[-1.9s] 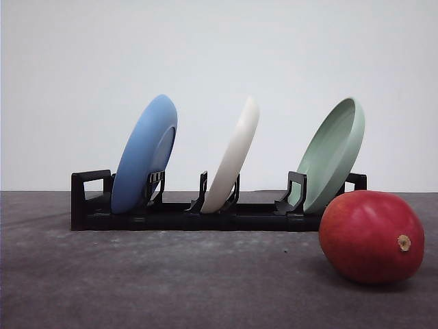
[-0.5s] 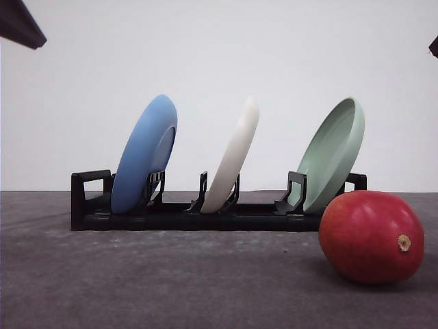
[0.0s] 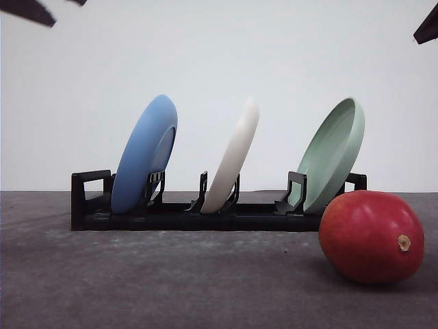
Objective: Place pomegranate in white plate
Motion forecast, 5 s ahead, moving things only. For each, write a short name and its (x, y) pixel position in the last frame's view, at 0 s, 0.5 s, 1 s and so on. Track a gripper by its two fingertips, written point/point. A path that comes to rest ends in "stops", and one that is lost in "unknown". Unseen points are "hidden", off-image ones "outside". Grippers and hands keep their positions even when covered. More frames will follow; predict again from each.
white plate: (231, 156) (231, 156) (231, 156) (231, 156) (232, 155) (231, 142) (219, 93) (189, 67) (149, 100) (162, 182) (183, 224)
robot's left gripper: (65, 20)/(84, 5) (162, 44)/(183, 34) (227, 107)/(254, 107) (248, 137)/(274, 140) (258, 140)/(261, 141) (261, 134)/(261, 134) (254, 54)/(255, 53) outside (153, 37)/(154, 36) (154, 192)/(154, 193) (167, 247)/(164, 256)
robot's right gripper: (416, 35)/outside (410, 27)/(433, 51) stops

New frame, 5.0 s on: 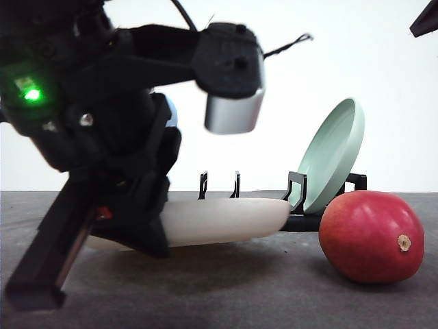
white plate: (183, 224) (178, 258) stops
red pomegranate: (372, 237) (372, 237) (372, 237) (372, 237) (372, 237) (372, 237) (372, 237) (337, 220) (285, 194) (235, 184) (193, 221)
robot's left gripper: (167, 247)/(164, 256) (175, 222)/(165, 264) (143, 139)/(158, 125) (37, 72)/(62, 61) outside/(22, 61) stops
robot's right gripper: (411, 28)/(433, 52) (411, 28)/(433, 52) (411, 28)/(433, 52) (413, 33)/(437, 59) (409, 45)/outside (376, 125)/(419, 144) (317, 192)/(379, 205) (329, 241)/(382, 249) (320, 207)/(370, 216) (189, 183)/(231, 194) (146, 221)/(197, 230)

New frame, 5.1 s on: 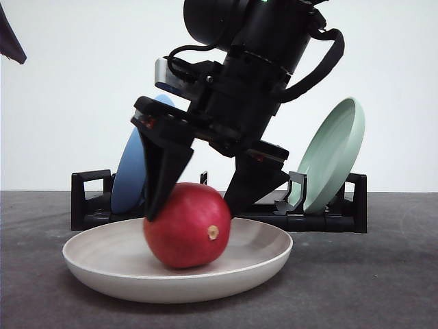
robot's left gripper: outside/(22, 61) outside/(22, 61) outside/(22, 61) outside/(17, 68) outside outside outside outside stops
robot's right gripper: (142, 221)/(200, 231) (153, 141)/(207, 156) (279, 129)/(324, 151) (352, 133)/(399, 151) (376, 141)/(380, 143) (375, 140)/(379, 142) (375, 140)/(379, 142) (375, 140)/(379, 141) (377, 140)/(381, 142) outside outside

